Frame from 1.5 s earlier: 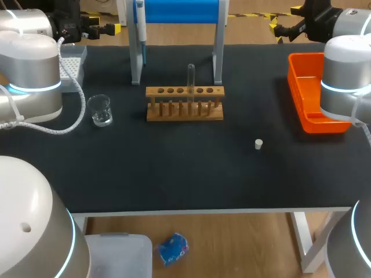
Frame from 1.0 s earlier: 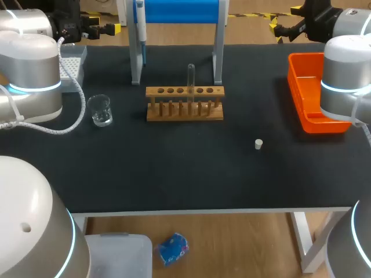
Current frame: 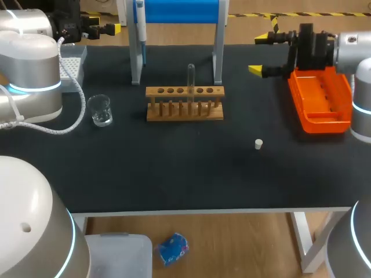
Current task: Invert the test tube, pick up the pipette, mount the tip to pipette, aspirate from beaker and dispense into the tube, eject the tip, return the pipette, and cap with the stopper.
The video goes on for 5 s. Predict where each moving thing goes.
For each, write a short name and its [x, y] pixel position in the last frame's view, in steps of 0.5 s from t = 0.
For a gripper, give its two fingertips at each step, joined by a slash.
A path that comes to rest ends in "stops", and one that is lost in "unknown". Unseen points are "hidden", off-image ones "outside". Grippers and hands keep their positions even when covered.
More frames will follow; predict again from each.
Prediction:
robot's left gripper: [100, 20]/[119, 26] [112, 30]/[129, 41] [130, 63]/[149, 75] [131, 60]/[147, 74] [137, 61]/[149, 77] stops
robot's right gripper: [247, 67]/[252, 43] [247, 67]/[252, 42] [247, 67]/[252, 42] [247, 67]/[252, 42] [247, 67]/[252, 42] [226, 74]/[226, 49] [198, 72]/[194, 52] [192, 82]/[185, 65] [190, 88]/[183, 70] [185, 83]/[183, 75] [184, 81]/[182, 77]

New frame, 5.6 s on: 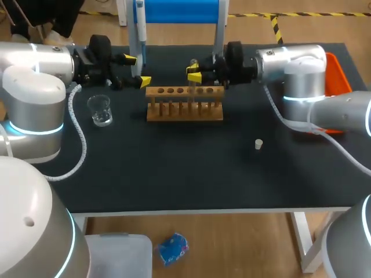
clear glass test tube: [192, 85] [192, 79] [192, 74] [194, 70] [201, 64] [205, 66] [206, 72] stops
robot's left gripper: [137, 61]/[150, 78] [137, 61]/[150, 78] [137, 61]/[150, 78] [137, 61]/[150, 78] [137, 61]/[150, 78] [137, 61]/[150, 78] [137, 61]/[150, 78] [137, 61]/[150, 78] [137, 61]/[150, 78] [137, 61]/[150, 78] [150, 58]/[161, 79]
robot's right gripper: [186, 76]/[185, 72] [186, 70]/[184, 66] [185, 64]/[184, 59] [186, 59]/[185, 54] [191, 52]/[190, 48] [198, 45]/[196, 45] [197, 54]/[196, 57] [197, 53]/[196, 59] stops

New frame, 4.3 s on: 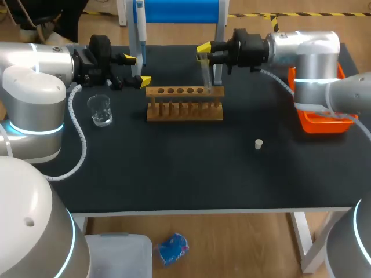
robot's left gripper: [137, 61]/[150, 78] [137, 61]/[150, 78] [156, 67]/[165, 94] [163, 64]/[169, 96] [175, 68]/[178, 99] [192, 76]/[191, 105] [217, 75]/[214, 99] [221, 70]/[218, 94] [220, 79]/[218, 90] [219, 83]/[218, 89] [219, 83]/[218, 89]
robot's right gripper: [195, 51]/[195, 56] [195, 51]/[194, 57] [195, 51]/[195, 57] [195, 51]/[195, 57] [195, 51]/[195, 57] [195, 51]/[195, 57] [195, 51]/[195, 57] [195, 51]/[195, 57] [195, 51]/[195, 57] [195, 50]/[195, 57] [196, 42]/[194, 65]

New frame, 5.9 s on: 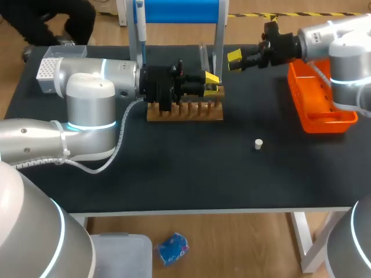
clear glass test tube: [206, 69] [206, 69] [206, 69] [206, 69] [204, 67] [201, 62] [198, 58] [195, 58] [192, 58] [190, 58] [190, 62]
robot's left gripper: [219, 83]/[218, 89] [219, 83]/[218, 89] [219, 83]/[218, 89] [219, 83]/[218, 89] [219, 82]/[218, 88] [211, 57]/[210, 64] [210, 54]/[208, 61] [202, 42]/[201, 47] [203, 41]/[203, 47] [201, 32]/[201, 37] [200, 36]/[201, 40]
robot's right gripper: [226, 59]/[227, 67] [224, 66]/[227, 62] [222, 84]/[222, 67] [230, 85]/[226, 67] stops

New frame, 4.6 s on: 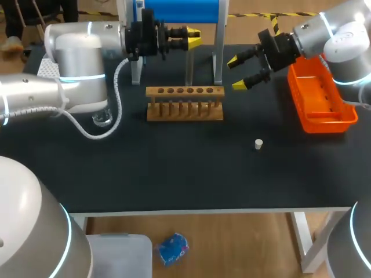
clear glass test tube: [190, 58] [191, 63] [190, 64] [190, 68] [189, 72] [189, 76] [188, 80] [188, 81] [189, 82] [190, 84] [190, 85]
robot's left gripper: [200, 34]/[201, 38] [200, 36]/[201, 40] [199, 38]/[200, 42] [199, 42]/[200, 46] [198, 47]/[199, 51] [197, 51]/[198, 55] [196, 55]/[197, 59] [195, 56]/[197, 60] [196, 57]/[198, 61] [196, 58]/[198, 62] [193, 51]/[199, 67]

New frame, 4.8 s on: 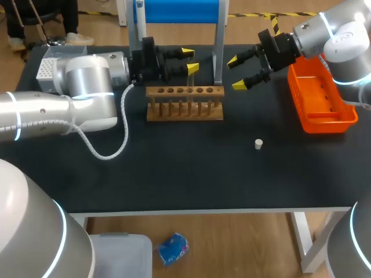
robot's left gripper: [195, 53]/[199, 64] [185, 44]/[191, 62] [153, 45]/[161, 63] [139, 46]/[149, 65] [81, 49]/[96, 62] [60, 57]/[77, 67] [54, 56]/[72, 66] [33, 44]/[57, 47] [36, 45]/[61, 46] [37, 46]/[62, 46] [40, 49]/[64, 49]

